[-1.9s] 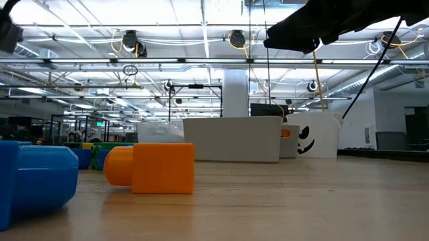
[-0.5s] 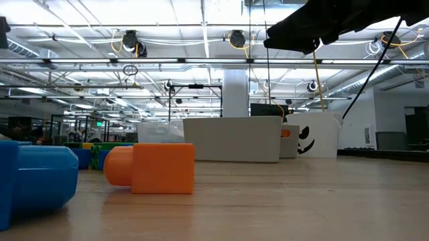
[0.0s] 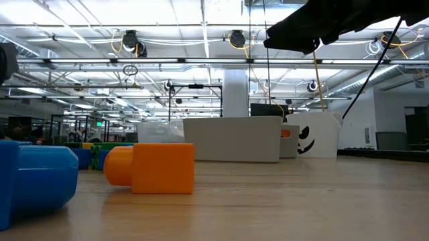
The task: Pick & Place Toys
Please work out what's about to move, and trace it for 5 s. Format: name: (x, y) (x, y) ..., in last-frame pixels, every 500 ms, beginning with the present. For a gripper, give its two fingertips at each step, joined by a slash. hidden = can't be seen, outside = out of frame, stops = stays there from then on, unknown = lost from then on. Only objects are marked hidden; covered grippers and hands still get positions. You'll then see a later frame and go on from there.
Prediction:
light blue block: hidden (2, 133) (91, 73) (176, 34) (223, 28) (224, 25) (243, 37) (243, 87) hidden hidden hidden
robot's left gripper: outside outside (80, 51)/(80, 50) (192, 39)/(192, 38) (224, 46)/(225, 45) (224, 37)/(227, 31) outside (170, 45)/(170, 42) (168, 68)/(169, 65) (103, 137)/(110, 131) (69, 148)/(58, 136)
robot's right gripper: (265, 37)/(262, 48) (265, 37)/(262, 48) (260, 32)/(254, 43) (230, 22)/(222, 48) (211, 20)/(208, 44) (213, 24)/(212, 33) (234, 46)/(234, 50) (236, 98)/(240, 99) (236, 87)/(241, 91) (256, 12)/(251, 28) outside/(254, 11)

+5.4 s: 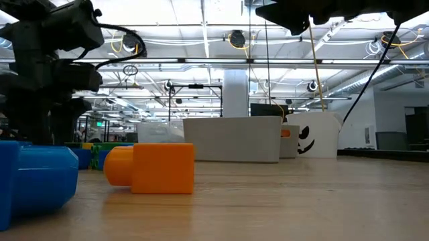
flat gray brick: hidden hidden hidden hidden hidden hidden hidden hidden (187, 30) (195, 24) (196, 22)
robot's left gripper: (67, 150)/(46, 151) (51, 150)/(30, 149) (54, 150)/(32, 149) (63, 152)/(34, 156) (65, 161)/(39, 168) (61, 163)/(43, 167) (64, 160)/(55, 163) (118, 102)/(114, 103) (187, 36)/(189, 36) (199, 26)/(201, 24) (200, 25)/(202, 21)
robot's right gripper: outside/(254, 16) (262, 2)/(254, 18) (262, 2)/(254, 18) (262, 2)/(254, 18) (262, 3)/(254, 19) (262, 3)/(254, 19) (262, 3)/(254, 19) (261, 4)/(253, 21) (230, 21)/(229, 32) (198, 8)/(202, 20) (198, 11)/(199, 19)

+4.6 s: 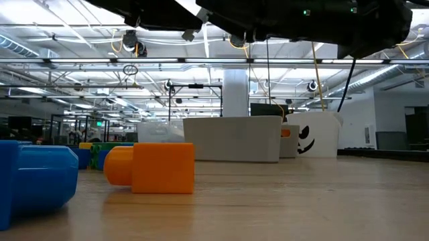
flat gray brick: (195, 24) (196, 22) (227, 30) (258, 86) (271, 114) (273, 120) stops
dark blue brick: (76, 159) (76, 159) (76, 159) (76, 159) (76, 159) (76, 159) (76, 159) (76, 158) (67, 158) (63, 159) (69, 159)
robot's left gripper: (199, 27)/(201, 24) (201, 24)/(203, 19) (198, 19)/(201, 7) (197, 27)/(202, 12) (199, 33)/(205, 18) (193, 49)/(197, 34) (105, 122)/(97, 111) (75, 134)/(58, 131) (40, 151)/(26, 138) (60, 138)/(21, 127) (69, 146)/(25, 144)
robot's right gripper: (197, 4)/(201, 17) (198, 13)/(199, 18) (220, 24)/(220, 28) (251, 92)/(254, 92) (251, 103)/(256, 104) (244, 91)/(250, 98) (244, 87)/(249, 95) stops

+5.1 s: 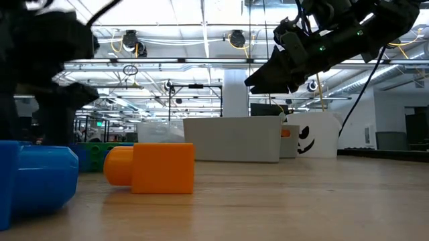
dark blue brick: (71, 159) (78, 163) (139, 70) (201, 48) (201, 50) (202, 51) (214, 52) (240, 100) hidden hidden hidden
robot's left gripper: (68, 153)/(23, 154) (66, 176)/(30, 182) (142, 83)/(137, 78) (201, 58)/(203, 52) (202, 58)/(203, 52) (204, 59)/(205, 53) (205, 53)/(209, 39) (206, 51)/(210, 35) (205, 54)/(210, 36) (154, 113)/(156, 111) (137, 134)/(134, 136)
robot's right gripper: (244, 86)/(248, 94) (243, 85)/(248, 94) (241, 68)/(242, 79) (235, 40)/(230, 51) (200, 43)/(202, 57) (197, 47)/(198, 56) (208, 48)/(209, 53) (231, 98)/(234, 99) (230, 111)/(235, 111) (236, 56)/(238, 63) (239, 58)/(240, 65)

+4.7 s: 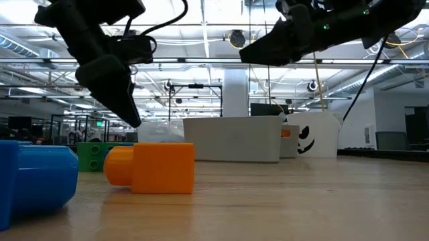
large bright green block: hidden hidden hidden hidden hidden (162, 108) (167, 123) (172, 137) (173, 146) (171, 151) (171, 151)
long yellow brick: hidden hidden hidden hidden hidden (195, 105) (202, 120) (210, 135) (219, 160) (224, 160) (225, 158)
robot's left gripper: (141, 124)/(140, 125) (139, 136)/(135, 140) (140, 151)/(137, 161) (144, 152)/(144, 154) (162, 125)/(162, 125) (179, 106)/(179, 105) (178, 98)/(178, 98) (187, 136)/(186, 136) stops
robot's right gripper: (238, 57)/(239, 63) (239, 58)/(240, 65) (239, 59)/(240, 65) (239, 59)/(240, 65) (239, 59)/(240, 66) (241, 78)/(239, 85) (224, 86)/(223, 92) (234, 90)/(229, 100) (218, 130)/(217, 135) (239, 174)/(232, 167) (244, 137)/(241, 143)

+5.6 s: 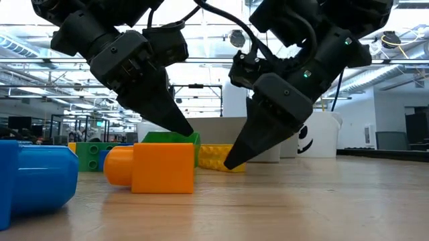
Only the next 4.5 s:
long yellow brick: (222, 157) (222, 157) (226, 131) (231, 97) (227, 105) hidden hidden hidden hidden hidden
robot's left gripper: (192, 133)/(191, 130) (192, 133)/(191, 130) (192, 133)/(191, 130) (193, 132)/(193, 129) (195, 130)/(194, 127) (197, 128)/(196, 124) (211, 102)/(211, 95) (166, 121)/(162, 124) (165, 139)/(160, 145) (166, 155)/(165, 156)
robot's right gripper: (224, 164)/(231, 163) (215, 155)/(222, 156) (218, 157)/(222, 158) (229, 100)/(229, 102) (225, 107)/(227, 107) (223, 86)/(229, 91) (257, 53)/(255, 62) (260, 45)/(257, 54) stops

